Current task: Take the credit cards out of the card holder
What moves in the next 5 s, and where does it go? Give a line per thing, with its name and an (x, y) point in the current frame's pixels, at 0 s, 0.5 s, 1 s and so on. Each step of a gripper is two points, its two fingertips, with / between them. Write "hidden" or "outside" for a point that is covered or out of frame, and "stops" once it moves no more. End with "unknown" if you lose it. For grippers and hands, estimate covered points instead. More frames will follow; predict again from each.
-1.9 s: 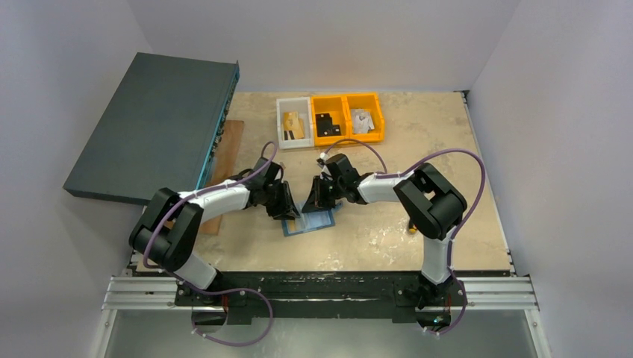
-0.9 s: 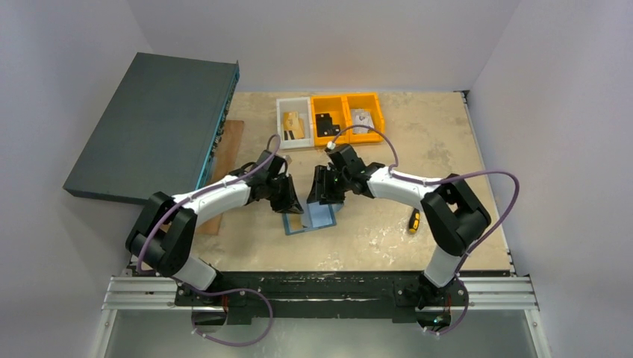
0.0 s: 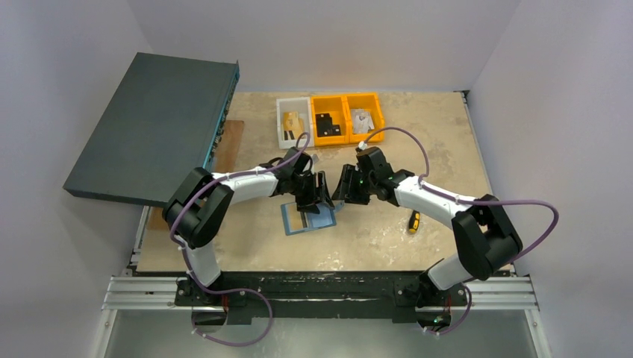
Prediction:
robot's left gripper: (321, 212)/(333, 208) (319, 208)/(334, 204) (301, 189)/(323, 184) (271, 203)/(294, 197) (259, 218)/(280, 211) (261, 219)/(277, 214) (277, 217)/(285, 214) (290, 214)/(294, 212) (293, 214)/(293, 214) stops
robot's right gripper: (333, 197)/(343, 200) (334, 195)/(345, 198) (331, 191)/(349, 195) (309, 192)/(325, 192) (295, 207)/(308, 205) (295, 214)/(307, 211) (292, 213)/(304, 211) (303, 210)/(311, 211) stops

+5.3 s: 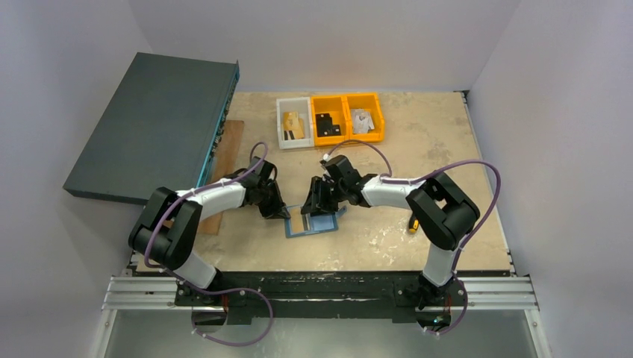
gold credit card: (299, 221) (299, 221) (300, 220) (300, 220) (301, 220) (303, 219) (304, 219) (310, 217) (320, 212) (321, 207) (319, 194)
robot's left gripper: (289, 217)/(289, 217) (290, 217)/(290, 217) (291, 216)/(291, 216) (292, 217)/(292, 217) (291, 217)/(291, 217) (291, 217)/(291, 217) (291, 217)/(291, 217) (290, 216)/(290, 216) (286, 216)/(286, 216) (282, 208)/(298, 202) (300, 198)/(314, 193)
robot's right gripper: (302, 212)/(309, 214) (302, 215)/(306, 217) (306, 216)/(307, 217) (306, 217)/(306, 217) (310, 216)/(310, 216) (311, 213)/(314, 215) (309, 216)/(310, 216) (317, 213)/(317, 213) (325, 208)/(325, 208) (327, 204)/(327, 204) (323, 187)/(323, 187)

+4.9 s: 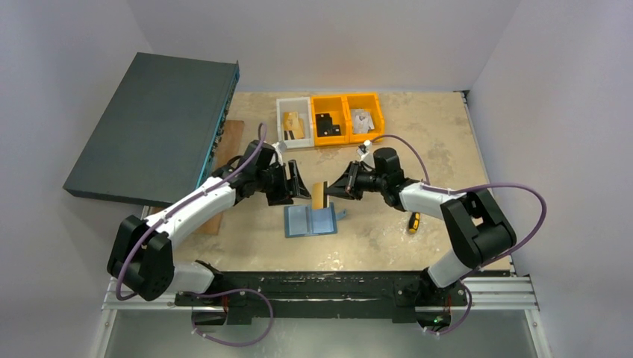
gold credit card: (319, 196) (318, 191) (317, 189) (313, 178) (302, 151) (293, 127) stops
robot's left gripper: (295, 202)/(310, 196) (310, 191)/(317, 186) (316, 188)/(317, 187) (313, 187)/(313, 187) (300, 140)/(300, 140) (295, 122)/(295, 122) (290, 104)/(290, 104) (281, 106)/(285, 106) (279, 106)/(288, 105) (275, 104)/(292, 103) (277, 124)/(301, 124)
robot's right gripper: (325, 192)/(325, 192) (322, 189)/(322, 189) (323, 186)/(323, 186) (322, 172)/(330, 183) (336, 178)/(353, 188) (340, 180)/(358, 189) (341, 182)/(359, 191) (341, 182)/(360, 192) (341, 182)/(360, 192) (341, 184)/(360, 193) (338, 187)/(358, 194)

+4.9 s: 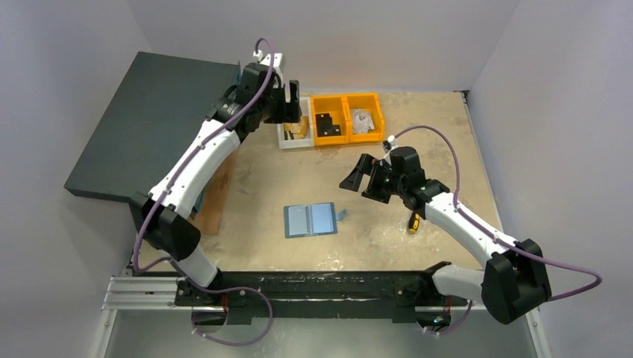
robot's left gripper: (276, 112)/(300, 111) (270, 169)/(293, 170) (260, 214)/(279, 213) (253, 218)/(271, 216) (254, 219)/(271, 216) (263, 220)/(276, 218) (286, 225)/(287, 224) (293, 222)/(293, 222) (293, 221)/(293, 221) (294, 221)/(294, 221) (314, 216)/(314, 216)
robot's right gripper: (341, 185)/(360, 193) (323, 194)/(345, 198) (301, 208)/(319, 208) (291, 214)/(306, 212) (292, 217)/(306, 215) (300, 216)/(302, 216) (302, 216)/(303, 216) (302, 216)/(305, 216) (314, 214)/(320, 214) (319, 211)/(325, 211) (328, 207)/(334, 208)

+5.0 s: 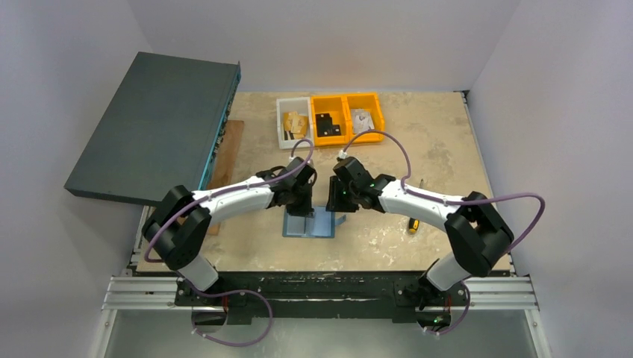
robot's left gripper: (313, 216)/(313, 216) (321, 222)/(322, 222) (297, 210)/(297, 209) (280, 224)/(281, 224) (279, 228)/(279, 228) (279, 225)/(279, 225) (287, 223)/(289, 222) (287, 221)/(291, 220) (292, 221)/(296, 220) (294, 221)/(294, 221) (292, 201)/(296, 201)
robot's right gripper: (328, 208)/(333, 208) (329, 203)/(335, 203) (315, 212)/(321, 213) (293, 216)/(305, 215) (292, 215)/(305, 212) (301, 215)/(304, 214) (295, 219)/(296, 219) stops

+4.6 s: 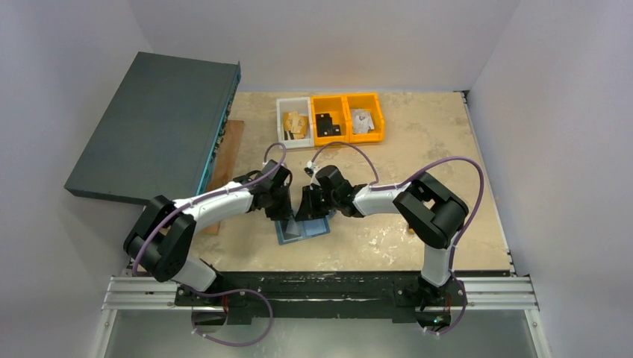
robot's left gripper: (290, 219)/(293, 218) (291, 202)/(297, 201) (288, 205)/(294, 205) (295, 208)/(296, 207) (293, 211)/(293, 211) (295, 213)/(295, 213) (299, 212)/(299, 212) (310, 206)/(310, 206) (295, 202)/(304, 200) (280, 223)/(296, 219) (289, 222)/(304, 218)
robot's right gripper: (297, 220)/(298, 220) (297, 220)/(298, 220) (297, 220)/(298, 220) (297, 220)/(298, 220) (291, 220)/(300, 219) (303, 207)/(315, 205) (319, 209)/(329, 208) (322, 220)/(331, 221) stops

